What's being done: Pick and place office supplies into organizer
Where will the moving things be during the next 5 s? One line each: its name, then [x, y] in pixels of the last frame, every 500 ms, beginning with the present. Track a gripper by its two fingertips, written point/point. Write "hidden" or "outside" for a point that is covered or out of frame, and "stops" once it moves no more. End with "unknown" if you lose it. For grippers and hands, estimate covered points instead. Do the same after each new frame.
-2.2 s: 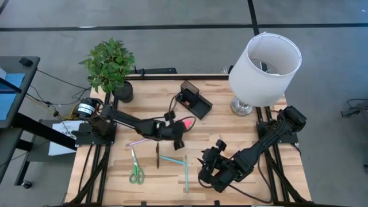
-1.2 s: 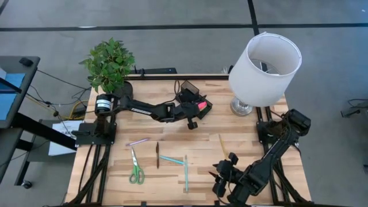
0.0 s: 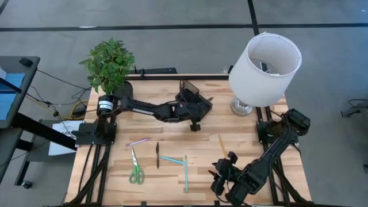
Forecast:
robot's left gripper: [202, 109]/[203, 114] [196, 115]/[196, 117] [195, 118]/[195, 118] [200, 104]/[200, 104] [199, 107]/[199, 107] [193, 122]/[193, 122] [166, 112]/[166, 112] [144, 100]/[144, 100] stops
robot's right gripper: [209, 171]/[212, 165] [210, 174]/[214, 167] [210, 173]/[214, 167] [209, 172]/[213, 165] [209, 171]/[212, 165] [211, 169]/[215, 163] [214, 178]/[217, 172] [228, 172]/[233, 168] [229, 167]/[233, 165] stops

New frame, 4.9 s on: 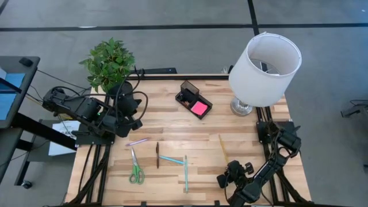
yellow pen: [224, 149] [221, 151] [214, 149] [207, 146] [201, 144] stops
robot's left gripper: [141, 100]/[141, 100] [141, 100]/[141, 100] [143, 100]/[143, 100] [152, 110]/[152, 110] [175, 136]/[175, 136] [198, 157]/[197, 158] [204, 141]/[202, 144] [187, 112]/[187, 115] [160, 98]/[160, 102] [155, 99]/[155, 103] [149, 100]/[149, 104]
robot's right gripper: [227, 168]/[232, 166] [229, 167]/[229, 167] [223, 161]/[224, 161] [213, 151]/[213, 151] [215, 153]/[215, 153] [221, 166]/[221, 166] [219, 167]/[219, 167] [205, 165]/[206, 164] [200, 165]/[203, 162] [194, 159]/[200, 155] [190, 159]/[196, 155]

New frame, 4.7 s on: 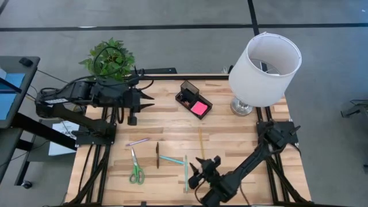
yellow pen: [201, 144] [201, 144] [201, 144] [201, 144] [200, 144] [199, 144] [198, 145] [196, 146] [196, 143] [188, 134] [190, 109]
robot's left gripper: [154, 99]/[154, 103] [145, 100]/[145, 104] [135, 99]/[135, 103] [130, 98]/[130, 102] [130, 98]/[130, 102] [128, 100]/[128, 104] [127, 101]/[127, 105] [128, 100]/[128, 104] [132, 100]/[132, 104] [137, 102]/[137, 106] [132, 101]/[132, 104]
robot's right gripper: [190, 161]/[195, 157] [190, 156]/[196, 151] [195, 152]/[201, 149] [200, 152]/[206, 150] [196, 159]/[201, 156] [196, 157]/[202, 155] [200, 156]/[203, 155] [201, 152]/[202, 152] [200, 150]/[200, 150] [192, 141]/[192, 141] [194, 119]/[194, 119]

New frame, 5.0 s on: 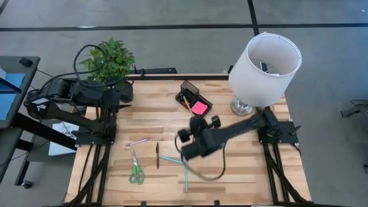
yellow pen: [190, 109] [189, 98] hidden hidden hidden [187, 92] stops
robot's left gripper: [132, 101]/[132, 104] [125, 99]/[125, 103] [122, 101]/[121, 105] [121, 102]/[121, 106] [121, 102]/[121, 106] [119, 104]/[118, 107] [129, 113]/[129, 116] [139, 117]/[139, 120] [145, 131]/[146, 134] [145, 137]/[145, 140] [145, 137]/[145, 140]
robot's right gripper: [194, 119]/[194, 119] [194, 104]/[194, 104] [194, 102]/[195, 102] [195, 102]/[196, 102] [195, 98]/[198, 98] [177, 106]/[180, 105] [178, 132]/[181, 129] [180, 146]/[182, 144] [182, 150]/[184, 147] [186, 157]/[189, 153] [187, 158]/[189, 155]

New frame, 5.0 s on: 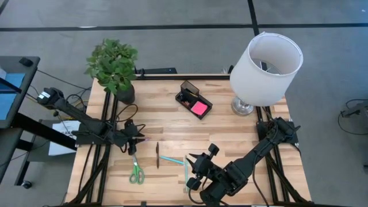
green-handled scissors: [136, 170] [136, 170] [136, 170] [136, 170] [137, 173] [140, 187] [140, 191] stops
robot's left gripper: [145, 137]/[145, 140] [145, 134]/[146, 141] [147, 134]/[149, 140] [145, 134]/[148, 139] [149, 137]/[150, 138] [157, 135]/[157, 136] [172, 122]/[172, 123] [193, 93]/[194, 94] [202, 81]/[203, 82] [208, 75]/[209, 76] [206, 73]/[207, 74]
robot's right gripper: [187, 158]/[189, 155] [187, 158]/[189, 155] [188, 158]/[190, 154] [189, 159]/[191, 156] [189, 159]/[191, 156] [189, 159]/[191, 155] [190, 158]/[192, 155] [200, 156]/[202, 153] [200, 157]/[202, 154] [202, 161]/[204, 157] [202, 161]/[205, 158]

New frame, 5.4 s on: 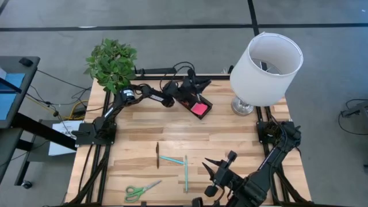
robot's left gripper: [210, 79]/[210, 80] [205, 83]/[205, 84] [199, 84]/[198, 84] [197, 84]/[196, 85] [197, 107]/[196, 107] [193, 160]/[191, 161] [190, 180]/[188, 181] [178, 183]/[177, 184] [175, 189]/[174, 190] stops
robot's right gripper: [203, 162]/[205, 159] [204, 166]/[206, 162] [204, 166]/[206, 162] [203, 162]/[205, 158] [204, 160]/[206, 157] [203, 149]/[205, 146] [198, 139]/[200, 137] [203, 159]/[205, 157] [204, 163]/[206, 161] [201, 166]/[203, 163] [209, 179]/[211, 177]

